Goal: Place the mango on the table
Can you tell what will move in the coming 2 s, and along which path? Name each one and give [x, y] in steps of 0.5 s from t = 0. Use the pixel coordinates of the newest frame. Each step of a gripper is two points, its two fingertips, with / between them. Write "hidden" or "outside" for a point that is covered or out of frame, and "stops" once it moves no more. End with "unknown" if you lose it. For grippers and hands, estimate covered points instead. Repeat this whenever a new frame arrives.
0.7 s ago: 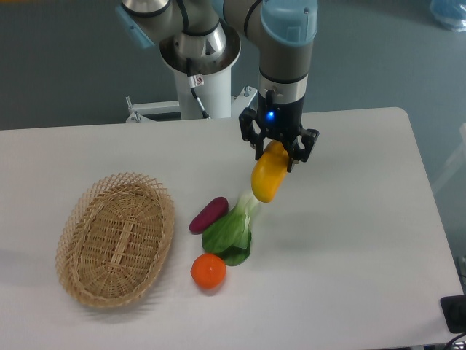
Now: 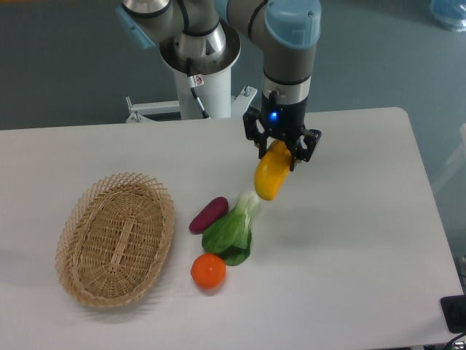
yellow mango: [273, 170] [285, 174] [297, 181] [295, 186] [293, 188]
gripper: [291, 167]/[265, 156] [303, 172]/[280, 160] [316, 182]/[298, 168] [309, 185]/[292, 170] [313, 187]/[290, 167]

